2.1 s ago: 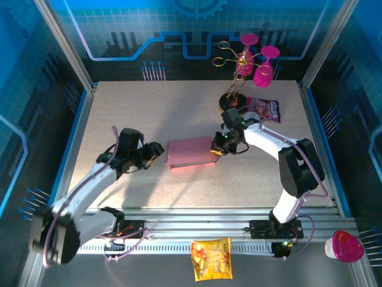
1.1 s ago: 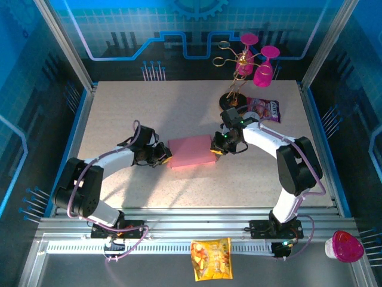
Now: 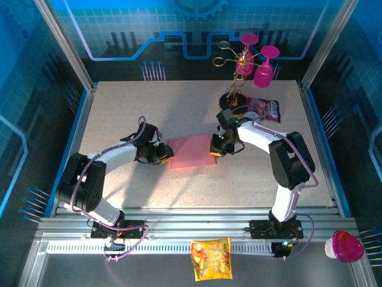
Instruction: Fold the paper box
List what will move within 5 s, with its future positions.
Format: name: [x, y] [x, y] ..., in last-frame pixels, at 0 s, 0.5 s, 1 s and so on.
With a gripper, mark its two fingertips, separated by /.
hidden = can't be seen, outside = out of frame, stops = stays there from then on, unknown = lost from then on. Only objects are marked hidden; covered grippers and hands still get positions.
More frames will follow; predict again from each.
pink paper box: [191, 152] [191, 152] [191, 152] [190, 152] [189, 151] [189, 149] [186, 145] [183, 142] [180, 138] [179, 139] [178, 143]
robot's left gripper: [168, 159]/[173, 157] [169, 159]/[172, 158] [162, 161]/[169, 158] [169, 160]/[171, 159] [169, 160]/[170, 159] [168, 161]/[169, 160] [156, 154]/[165, 148] [149, 150]/[154, 136] [152, 145]/[153, 129] [161, 148]/[160, 134] [165, 145]/[164, 139]
robot's right gripper: [212, 153]/[214, 154] [212, 153]/[214, 154] [212, 154]/[214, 154] [210, 152]/[215, 154] [208, 139]/[216, 142] [201, 143]/[208, 148] [198, 145]/[201, 149] [196, 134]/[197, 140] [196, 136]/[197, 142] [194, 138]/[195, 144] [193, 140]/[194, 146]

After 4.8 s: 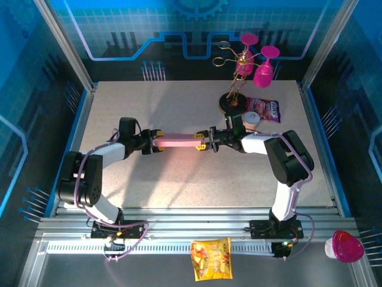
pink paper box: [178, 141] [177, 146] [172, 153] [169, 155] stops
robot's left gripper: [165, 145]/[164, 136] [164, 151]/[163, 145] [154, 162]/[154, 156] stops
robot's right gripper: [193, 139]/[194, 145] [196, 138]/[199, 150] [208, 125]/[212, 127] [197, 143]/[200, 141] [194, 146]/[197, 143] [195, 145]/[196, 145] [195, 145]/[195, 145] [193, 144]/[194, 144] [193, 144]/[194, 144] [191, 143]/[196, 142] [192, 141]/[197, 140]

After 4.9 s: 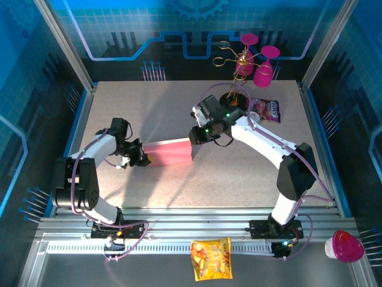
robot's left gripper: [152, 161]/[151, 156] [152, 161]/[151, 156] [152, 161]/[151, 156] [152, 161]/[151, 156] [152, 161]/[151, 156] [152, 161]/[151, 156] [152, 161]/[151, 156] [151, 160]/[150, 155] [142, 158]/[140, 143] [124, 137]/[127, 132] [134, 144]/[140, 143]
robot's right gripper: [192, 141]/[197, 139] [191, 141]/[194, 140] [192, 140]/[192, 140] [191, 139]/[191, 139] stops

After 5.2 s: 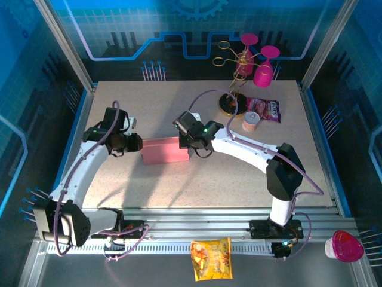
robot's left gripper: [135, 145]/[140, 145] [135, 144]/[140, 144] [135, 141]/[141, 141] [135, 141]/[143, 140] [138, 140]/[142, 140] [138, 140]/[139, 140] stops

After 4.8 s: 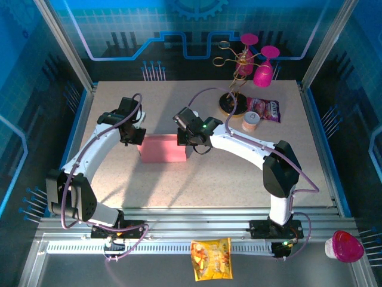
robot's left gripper: [135, 139]/[135, 139] [137, 139]/[138, 140] [138, 144]/[138, 144] [132, 148]/[142, 143] [134, 147]/[139, 134] [140, 145]/[141, 133] [141, 145]/[142, 138] [141, 146]/[142, 141] [141, 148]/[142, 144] stops
robot's right gripper: [186, 138]/[186, 138] [186, 138]/[187, 138] [186, 138]/[187, 138] [186, 138]/[187, 138] [187, 138]/[187, 138] [187, 138]/[187, 138] [187, 138]/[187, 138] [186, 142]/[191, 141] [187, 140]/[195, 143] [186, 142]/[191, 148] [187, 148]/[188, 148]

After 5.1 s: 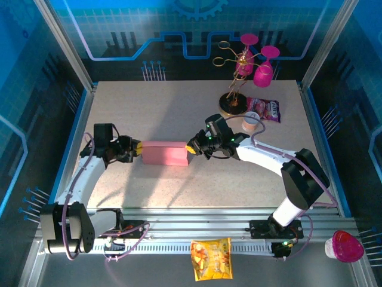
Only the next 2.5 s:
pink paper box: [165, 154] [168, 154] [178, 154] stops
robot's left gripper: [141, 148]/[142, 146] [145, 154]/[145, 151] [152, 182]/[153, 176] [125, 155]/[137, 138] [107, 164]/[127, 156] [116, 141]/[135, 136]
robot's right gripper: [188, 148]/[188, 148] [191, 151]/[192, 151] [208, 174]/[213, 175] [239, 137]/[261, 142] [249, 146]/[271, 144] [249, 135]/[269, 134]

